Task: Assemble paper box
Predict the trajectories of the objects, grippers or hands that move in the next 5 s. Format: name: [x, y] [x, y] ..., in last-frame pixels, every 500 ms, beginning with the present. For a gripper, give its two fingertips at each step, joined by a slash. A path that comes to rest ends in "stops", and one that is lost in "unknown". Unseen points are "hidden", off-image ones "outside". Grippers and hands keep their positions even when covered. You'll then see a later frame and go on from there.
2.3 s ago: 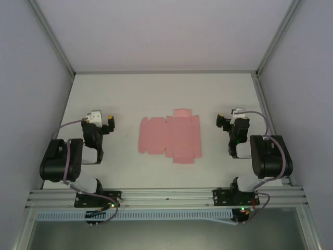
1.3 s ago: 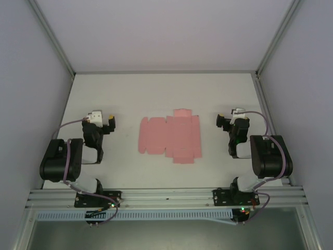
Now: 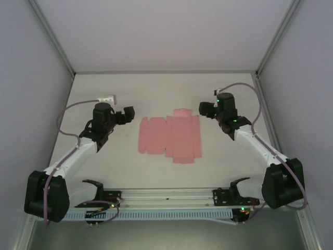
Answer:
pink paper box blank: [171, 136] [171, 136] [171, 134] [172, 132] [174, 130] [176, 128] [180, 127] [184, 126] [182, 128] [180, 130] [178, 129]
robot's left gripper: [112, 110]/[129, 107] [123, 126]/[139, 123] [132, 131]/[146, 128] [136, 132]/[150, 129] [142, 132]/[156, 129] [151, 128]/[162, 126] [157, 123]/[164, 123] [170, 121]/[175, 121] [176, 117]/[183, 118] [169, 117]/[175, 118] [163, 116]/[164, 116]
robot's right gripper: [203, 104]/[217, 105] [190, 129]/[195, 130] [192, 128]/[196, 129] [192, 128]/[195, 129] [192, 128]/[195, 129] [192, 128]/[195, 129] [193, 130]/[196, 131] [193, 131]/[195, 131] [192, 131]/[195, 132] [193, 133]/[198, 134] [193, 132]/[201, 134]

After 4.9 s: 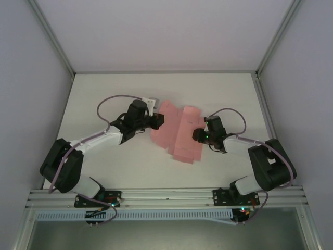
pink paper box blank: [179, 132] [176, 117] [175, 108] [175, 98] [167, 110] [162, 130] [165, 135] [168, 134] [170, 135] [165, 134] [163, 137]
robot's left gripper: [165, 117]/[165, 117] [163, 105]/[163, 105] [150, 91]/[150, 91] [148, 93]/[148, 93] [130, 97]/[144, 100] [109, 119]/[129, 116] [117, 115]/[136, 112] [127, 108]/[144, 107] [137, 109]/[154, 111] [141, 112]/[157, 114] [144, 112]/[161, 111]
robot's right gripper: [194, 133]/[200, 135] [198, 117]/[213, 121] [201, 113]/[211, 111] [200, 102]/[201, 101] [196, 105]/[196, 105] [188, 132]/[188, 132] [182, 118]/[183, 118] [180, 116]/[180, 116] [178, 117]/[178, 117] stops

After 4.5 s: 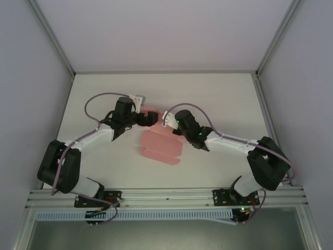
pink paper box blank: [165, 134] [163, 137] [163, 135] [164, 133] [164, 132] [163, 132] [164, 133] [165, 133] [163, 134] [160, 138] [159, 140]
robot's left gripper: [141, 112]/[157, 114] [144, 112]/[161, 111] [123, 114]/[139, 111] [122, 124]/[136, 120] [132, 122]/[143, 120] [138, 120]/[148, 119] [146, 120]/[158, 122] [139, 123]/[153, 124] [137, 120]/[151, 121] [138, 121]/[153, 122] [123, 121]/[139, 121]
robot's right gripper: [175, 116]/[176, 116] [176, 118]/[176, 118] [180, 117]/[180, 117] [180, 117]/[180, 117] [180, 117]/[180, 117] [180, 118]/[180, 118] [181, 119]/[181, 119] [180, 119]/[180, 119] [175, 118]/[176, 117] [168, 116]/[168, 116] [172, 120]/[172, 120]

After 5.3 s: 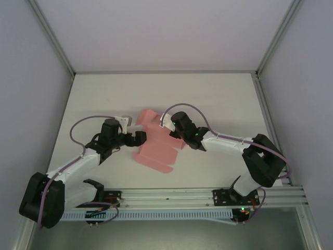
pink paper box blank: [160, 141] [160, 142] [161, 145] [164, 135] [165, 130] [166, 135] [168, 138] stops
robot's left gripper: [130, 132]/[145, 133] [126, 141]/[140, 140] [125, 143]/[138, 141] [119, 135]/[135, 131] [138, 131]/[144, 130] [145, 143]/[147, 142] [143, 142]/[147, 142] [113, 115]/[128, 109] [133, 117]/[147, 116] [136, 124]/[148, 126] [150, 126]/[157, 129]
robot's right gripper: [173, 120]/[173, 120] [175, 122]/[175, 121] [174, 123]/[174, 123] [175, 118]/[175, 118] [173, 112]/[173, 112] [172, 116]/[172, 116] [172, 122]/[173, 122] stops

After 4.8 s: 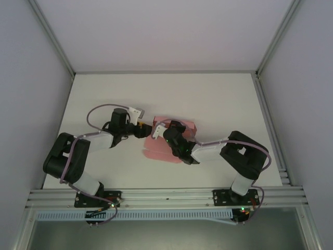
pink paper box blank: [170, 139] [170, 139] [171, 139] [171, 140] [172, 141] [173, 142] [173, 142] [173, 143] [173, 143] [175, 144] [177, 145]
robot's left gripper: [146, 124]/[153, 127] [150, 124]/[158, 129] [152, 131]/[158, 135] [155, 128]/[161, 133] [155, 127]/[159, 130] [157, 130]/[161, 134] [158, 129]/[164, 134] [158, 130]/[163, 135] [160, 131]/[165, 135] stops
robot's right gripper: [173, 120]/[173, 120] [172, 121]/[172, 121] [173, 123]/[173, 123] [172, 123]/[172, 123] [173, 123]/[173, 123] [174, 124]/[174, 124] [175, 125]/[175, 125] [177, 127]/[177, 127] [176, 127]/[176, 127] [178, 126]/[178, 126] [179, 128]/[182, 123]

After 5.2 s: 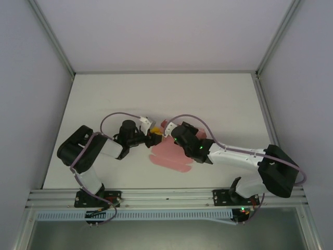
pink paper box blank: [178, 145] [181, 145] [181, 144] [180, 144] [179, 144] [178, 143] [178, 139] [178, 138] [177, 139] stops
robot's left gripper: [161, 130]/[165, 134] [162, 131]/[166, 136] [164, 129]/[168, 133] [165, 130]/[169, 133] [165, 130]/[168, 134] [164, 130]/[168, 134] [148, 116]/[157, 121] [158, 117]/[162, 120] [160, 120]/[165, 124] [164, 123]/[170, 129] [164, 124]/[170, 130]
robot's right gripper: [181, 126]/[182, 124] [181, 131]/[182, 129] [189, 113]/[198, 101] [186, 121]/[192, 110] [190, 126]/[194, 118] [192, 125]/[192, 125] [191, 118]/[191, 118] [188, 119]/[188, 119] [188, 121]/[188, 121] [187, 124]/[187, 124] [188, 128]/[188, 128]

